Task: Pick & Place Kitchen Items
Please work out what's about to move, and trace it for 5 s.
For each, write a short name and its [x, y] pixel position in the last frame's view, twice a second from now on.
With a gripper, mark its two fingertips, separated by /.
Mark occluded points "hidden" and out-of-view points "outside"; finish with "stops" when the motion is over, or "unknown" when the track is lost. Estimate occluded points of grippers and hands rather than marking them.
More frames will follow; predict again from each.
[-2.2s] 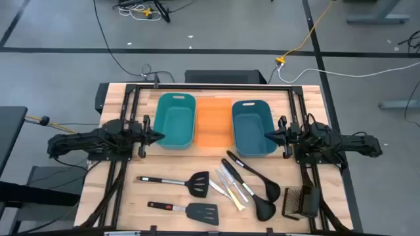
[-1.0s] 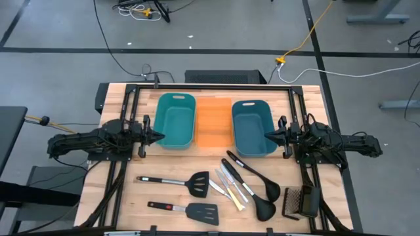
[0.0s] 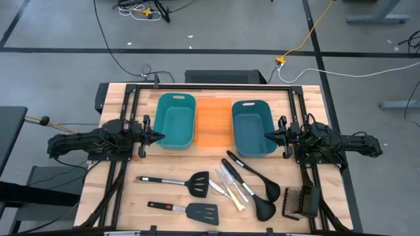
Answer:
grey slotted spatula with red-trimmed handle: [189, 211] [189, 211] [189, 211] [189, 211] [189, 211] [189, 211] [189, 211] [189, 211] [189, 211] [188, 214] [190, 199]
robot's left gripper: [165, 136]/[165, 137] [164, 134]/[164, 135] [163, 133]/[163, 133] [163, 138]/[163, 138] [165, 163]/[165, 163] [165, 183]/[165, 188] [168, 198]/[166, 211] [171, 202]/[168, 215] [170, 201]/[168, 212] [168, 208]/[167, 213] [169, 186]/[168, 192]

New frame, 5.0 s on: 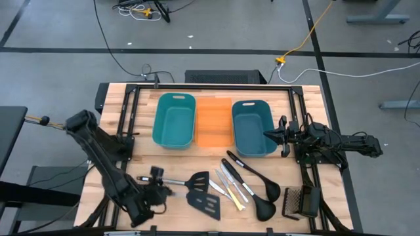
grey slotted spatula with red-trimmed handle: [190, 199] [182, 159] [169, 134] [155, 116] [144, 104] [139, 80] [151, 80] [160, 90] [167, 101] [170, 110] [173, 117]
robot's left gripper: [169, 186]/[168, 192] [165, 145]/[163, 150] [146, 129]/[147, 135] [138, 123]/[138, 128] [134, 107]/[136, 112] [120, 75]/[124, 81] [129, 76]/[131, 82] [141, 79]/[139, 83] [151, 87]/[148, 90] [160, 97]/[156, 99] [164, 101]/[160, 103]

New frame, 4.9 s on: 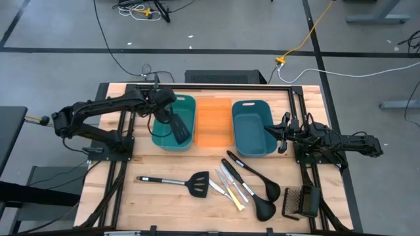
teal green bin: [174, 122] [175, 124] [175, 124] [175, 124] [175, 124] [175, 122] [175, 120] [175, 117] [174, 114] stops
robot's left gripper: [164, 100]/[160, 102] [164, 100]/[159, 103] [163, 93]/[158, 99] [178, 124]/[177, 129] [177, 140]/[176, 148] [177, 142]/[176, 152] [179, 147]/[178, 151] [177, 142]/[177, 143] [176, 140]/[176, 141] [177, 134]/[176, 141] [165, 130]/[165, 130]

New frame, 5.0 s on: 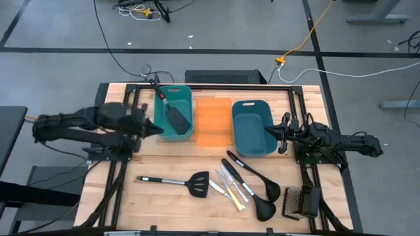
robot's right gripper: [264, 128]/[264, 127] [264, 130]/[264, 129] [264, 130]/[264, 129] [264, 129]/[264, 129] [257, 134]/[257, 132] [239, 176]/[239, 175] [232, 202]/[236, 196] [231, 205]/[239, 198] [234, 206]/[240, 200] stops

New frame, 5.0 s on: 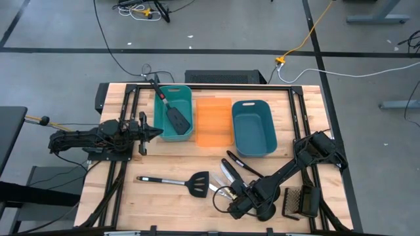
yellow-handled knife: [228, 191] [224, 187] [224, 172] [256, 139] [280, 117] [282, 113] [257, 90] [217, 93] [214, 108] [213, 115] [212, 120]
robot's right gripper: [236, 203]/[238, 201] [233, 200]/[235, 197] [235, 180]/[235, 176] [262, 142]/[262, 137] [273, 128]/[274, 124] [276, 120]/[276, 117] [258, 105]/[261, 102] [229, 111]/[231, 108] [222, 120]/[224, 118] [219, 125]/[222, 124] [219, 132]/[221, 130]

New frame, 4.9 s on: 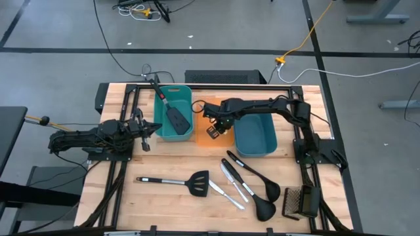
dark blue bin: [254, 128] [254, 126] [253, 125] [253, 125] [253, 125] [253, 125] [256, 124] [262, 124] stops
robot's right gripper: [220, 131]/[222, 129] [218, 133]/[221, 131] [212, 129]/[217, 125] [238, 138]/[239, 131] [244, 152]/[243, 143] [247, 156]/[246, 148] [250, 153]/[250, 151] [251, 150]/[251, 150] [252, 150]/[252, 149] [253, 151]/[254, 146] [242, 167]/[243, 160]

